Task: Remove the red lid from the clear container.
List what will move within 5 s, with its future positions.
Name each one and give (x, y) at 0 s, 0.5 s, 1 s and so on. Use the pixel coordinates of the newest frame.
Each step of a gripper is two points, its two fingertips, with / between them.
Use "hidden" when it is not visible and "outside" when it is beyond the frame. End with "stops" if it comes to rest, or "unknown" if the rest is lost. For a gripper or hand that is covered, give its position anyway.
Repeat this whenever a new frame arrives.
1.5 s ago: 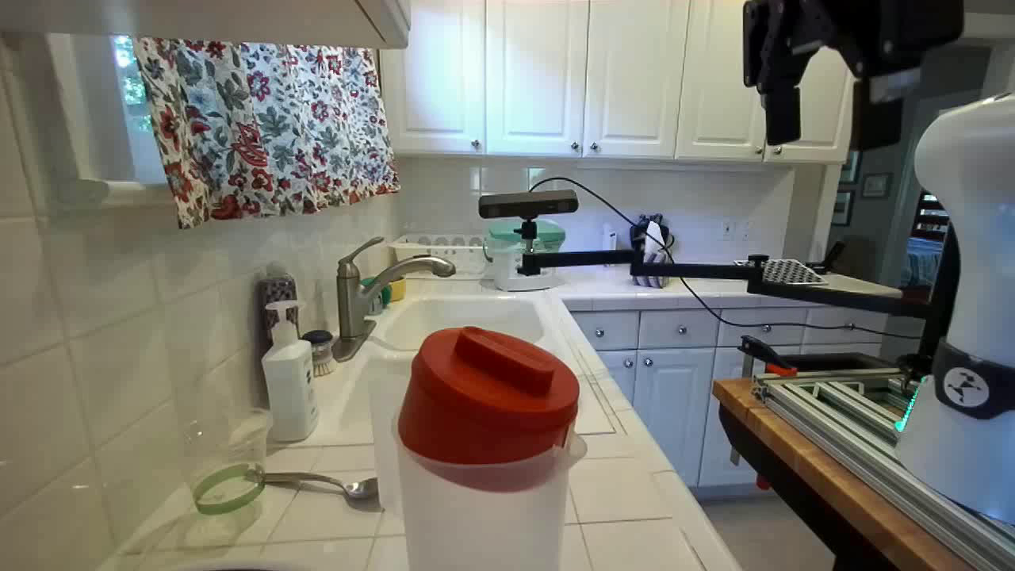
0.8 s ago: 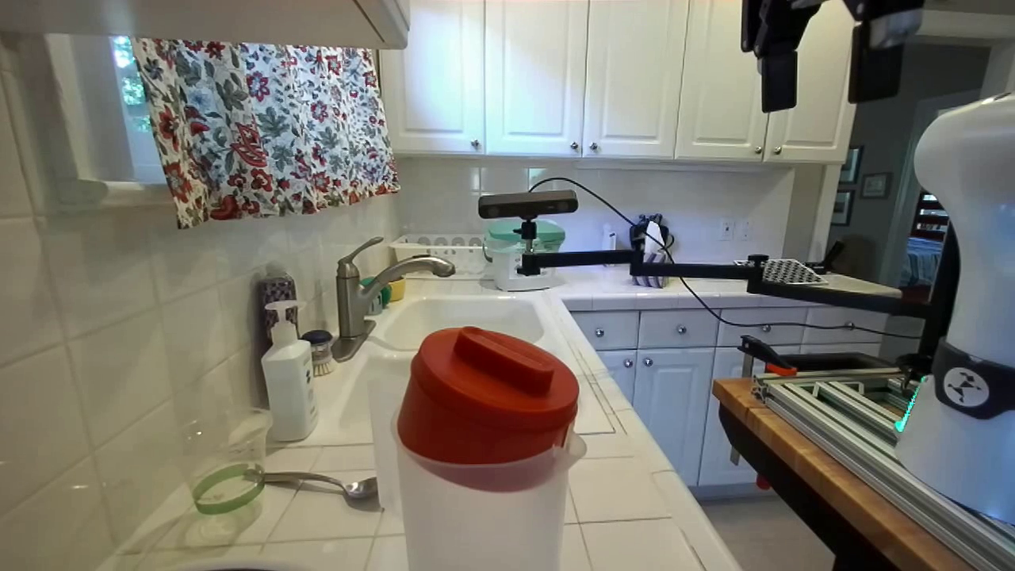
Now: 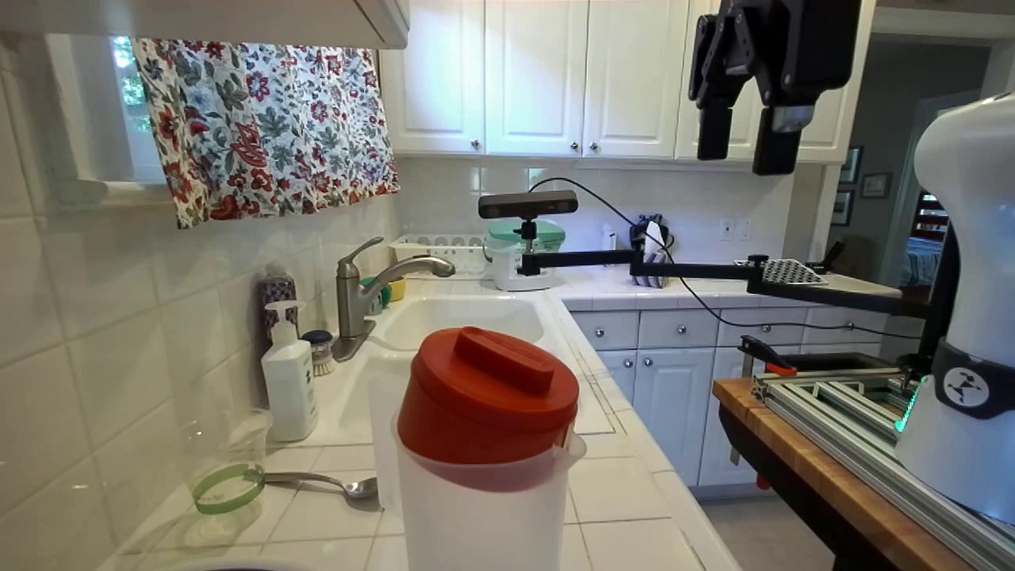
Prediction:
gripper: (708, 159)/(762, 175) (651, 196)/(688, 217) (640, 224)/(671, 250) (640, 240)/(672, 271) (577, 234)/(597, 262) (534, 252)/(546, 279) (535, 265)/(546, 291) (548, 276)/(561, 306) (552, 294)/(566, 330) (544, 293)/(552, 326) (528, 299)/(529, 332)

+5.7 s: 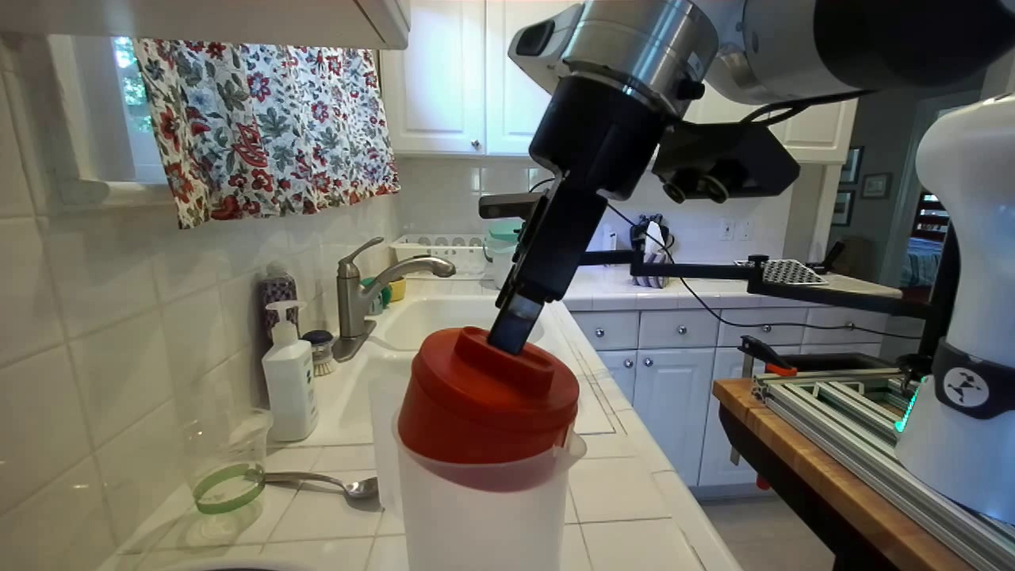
red lid: (487, 408) (487, 408) (487, 408) (487, 408) (487, 408) (485, 401) (482, 393) (485, 381) (504, 348) (543, 322) (628, 340)
gripper: (504, 311)/(502, 349) (502, 319)/(501, 360) (504, 320)/(503, 360) (505, 324)/(505, 365) (504, 336)/(503, 372) (500, 356)/(500, 371) (500, 355)/(499, 370) (503, 324)/(504, 337) (520, 295)/(522, 306) (544, 247)/(551, 255) (637, 286)/(654, 299)

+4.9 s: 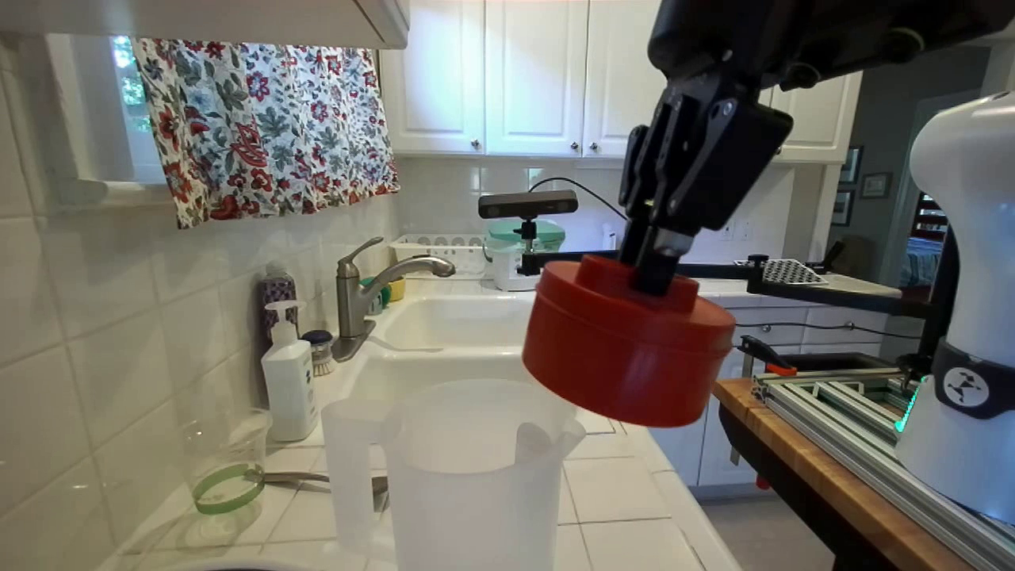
red lid: (626, 341) (641, 331) (655, 322) (642, 318) (617, 337) (592, 368) (572, 401) (569, 428) (566, 452) (566, 463) (566, 463)
gripper: (626, 278)/(642, 290) (671, 294)/(688, 307) (657, 276)/(666, 285) (640, 276)/(643, 283) (619, 298)/(618, 307) (592, 334)/(591, 345) (574, 367)/(573, 379) (570, 393)/(568, 406) (570, 421)/(569, 434) stops

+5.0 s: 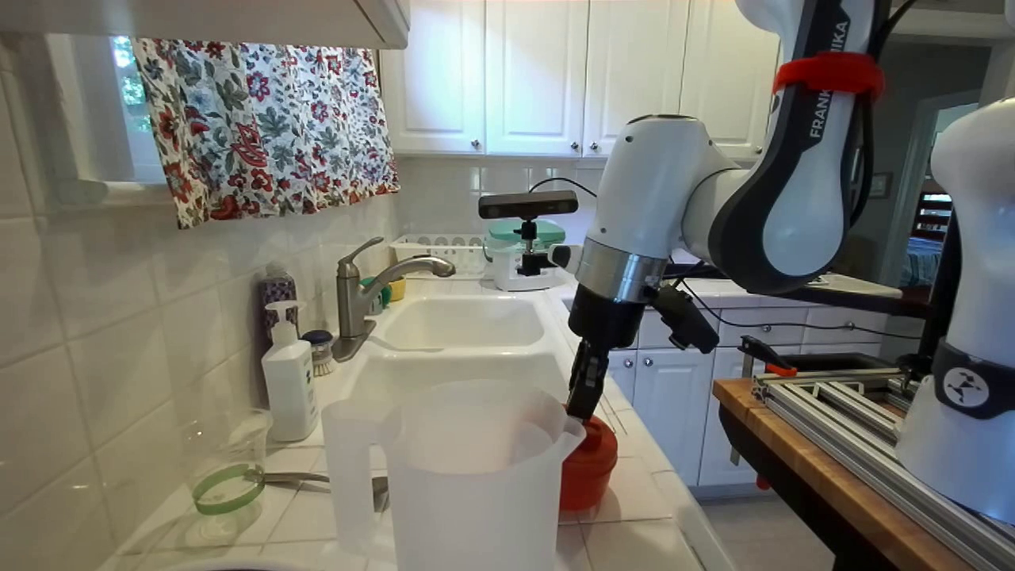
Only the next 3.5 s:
gripper: (570, 422)/(569, 436) (576, 421)/(573, 444) (578, 420)/(574, 447) (565, 386)/(561, 428) (569, 347)/(574, 391) (588, 311)/(599, 351) (593, 306)/(605, 344) (593, 306)/(605, 344)

